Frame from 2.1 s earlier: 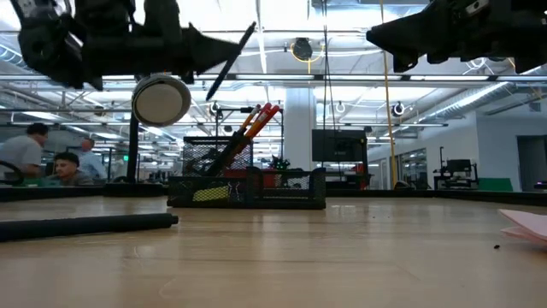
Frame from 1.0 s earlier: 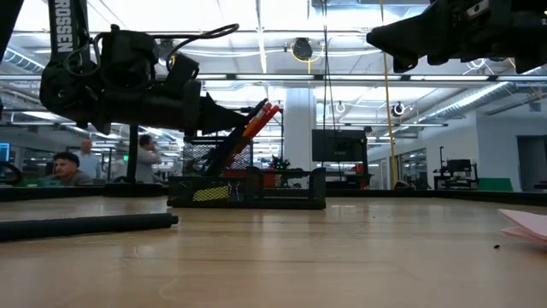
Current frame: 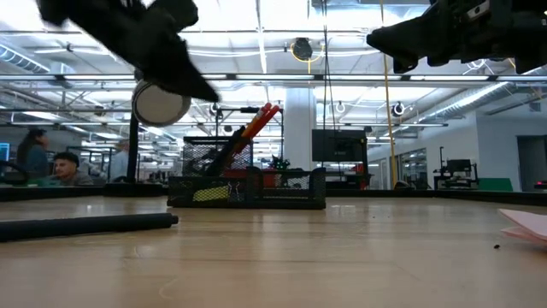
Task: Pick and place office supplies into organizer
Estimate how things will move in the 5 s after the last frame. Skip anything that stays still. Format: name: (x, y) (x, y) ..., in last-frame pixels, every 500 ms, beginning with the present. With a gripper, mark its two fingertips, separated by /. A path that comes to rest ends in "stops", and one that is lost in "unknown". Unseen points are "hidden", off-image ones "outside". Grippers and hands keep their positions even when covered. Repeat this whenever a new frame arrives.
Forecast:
black pen: (84, 226) (84, 226) (84, 226) (84, 226) (83, 226) (90, 226) (108, 226) (138, 221) (201, 191) (285, 79) (277, 5)
robot's left gripper: (223, 98)/(223, 96) (111, 132)/(102, 128) (123, 159)/(116, 155) (110, 212)/(102, 217) (102, 264)/(102, 278) (99, 271)/(94, 281) (157, 261)/(157, 265) (191, 243)/(192, 246) (268, 173)/(269, 174) (347, 59)/(348, 58) outside

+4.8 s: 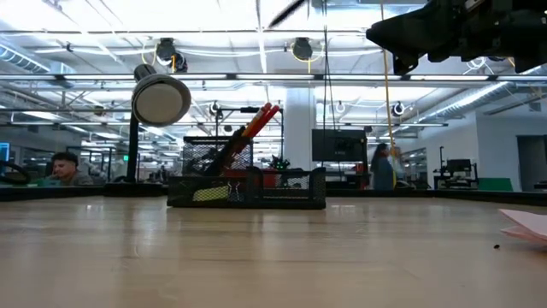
black pen: (296, 5) (249, 5) (222, 49) (228, 81) (232, 115) (229, 133) (223, 154) (222, 158) stops
robot's left gripper: outside outside (232, 27)/(230, 26) (229, 37)/(228, 36) (245, 94)/(245, 93) (246, 115)/(246, 114) (247, 122)/(247, 122) (246, 129)/(247, 128) (241, 88)/(240, 86) (167, 7)/(160, 1) (73, 60)/(72, 59)
robot's right gripper: (371, 29)/(367, 34) (371, 30)/(367, 35) (378, 63)/(374, 67) (373, 33)/(369, 38) (373, 1)/(369, 6) outside/(369, 4) outside/(369, 3) outside/(369, 3) outside/(369, 3) outside/(369, 3) (372, 4)/(368, 9)

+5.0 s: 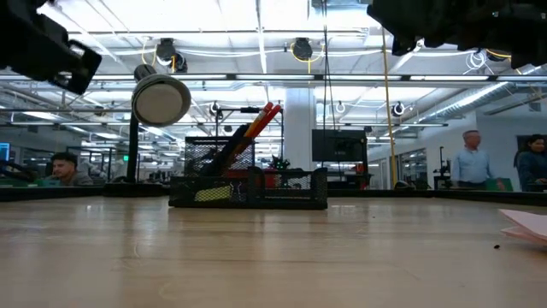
pink sticky note pad: (534, 228) (534, 228) (534, 228) (534, 228) (534, 228) (534, 228) (534, 228) (531, 229) (513, 232) (398, 218) (400, 218)
robot's left gripper: (73, 60)/(72, 59) (102, 50)/(101, 50) (106, 17)/(105, 16) (113, 23)/(109, 21) (124, 49)/(120, 48) (121, 48)/(117, 46) (116, 63)/(113, 62) (102, 56)/(98, 54) (105, 70)/(102, 68) (105, 77)/(101, 75) (116, 110)/(113, 108)
robot's right gripper: (372, 4)/(368, 9) (368, 15)/(364, 19) (375, 52)/(370, 55) outside outside outside outside outside outside (454, 248)/(454, 248) (385, 188)/(385, 188)

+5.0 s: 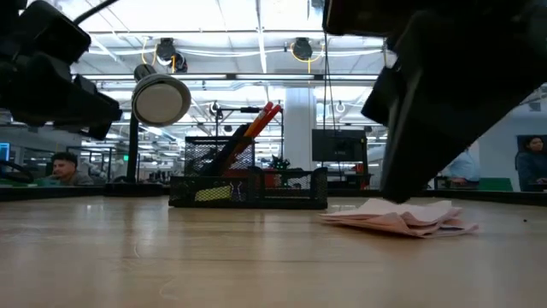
pink sticky note pad: (400, 218) (399, 215) (398, 215) (398, 215) (398, 215) (398, 215) (398, 215) (398, 215) (392, 214) (386, 216) (376, 219)
robot's left gripper: (116, 110)/(113, 108) (97, 145)/(94, 143) (77, 165)/(71, 166) (216, 146)/(207, 154) (249, 126)/(226, 146) (249, 120)/(238, 132) (339, 200)/(338, 200) (345, 208)/(344, 209) (345, 206)/(345, 207) (362, 251)/(362, 252) (338, 205)/(338, 206)
robot's right gripper: (385, 188)/(385, 188) (372, 230)/(372, 230) (328, 105)/(328, 105) (400, 135)/(401, 131) (420, 131)/(422, 141) (433, 187)/(444, 207) (422, 172)/(430, 196) (406, 191)/(414, 217) (392, 187)/(401, 218) (391, 178)/(402, 212) (401, 190)/(410, 223)

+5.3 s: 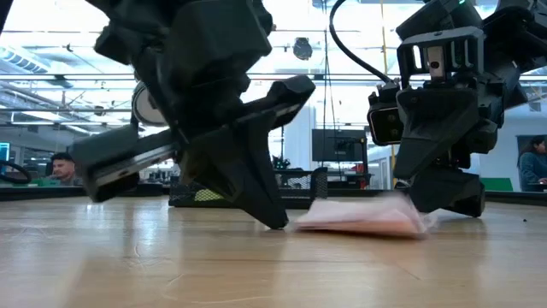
pink sticky note pad: (364, 216) (373, 218) (373, 218) (373, 215) (372, 185) (363, 183) (349, 156) (306, 92) (291, 130) (289, 148) (289, 162)
robot's left gripper: (274, 234)/(273, 235) (280, 241)/(278, 242) (335, 225)/(334, 226) (355, 254)/(354, 254) (344, 254)/(344, 255) (338, 263)/(338, 264) (319, 266)/(319, 266) (102, 198)/(101, 198) outside outside outside
robot's right gripper: (397, 195)/(406, 226) (392, 194)/(401, 224) (390, 200)/(399, 227) (392, 200)/(399, 227) (394, 201)/(399, 227) (380, 193)/(381, 201) (360, 155)/(360, 162) (322, 92)/(322, 93) (303, 128)/(304, 129) (295, 127)/(295, 128) (300, 159)/(300, 160)

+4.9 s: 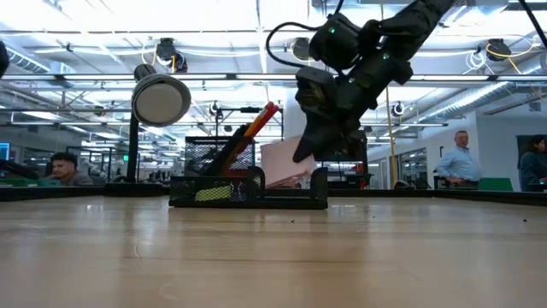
pink sticky note pad: (288, 162) (291, 161) (283, 178) (281, 178) (283, 188) (283, 188) (283, 188) (282, 194) stops
robot's left gripper: outside outside outside outside outside outside outside outside (58, 105)/(56, 106) outside (158, 52)/(158, 52)
robot's right gripper: (298, 160)/(298, 160) (305, 159)/(305, 160) (295, 180)/(295, 181) (292, 178)/(295, 181) (294, 173)/(300, 179) (283, 154)/(287, 156) (290, 169)/(290, 169) (289, 193)/(289, 193) (282, 85)/(282, 85) (304, 45)/(304, 45) (323, 98)/(323, 98)

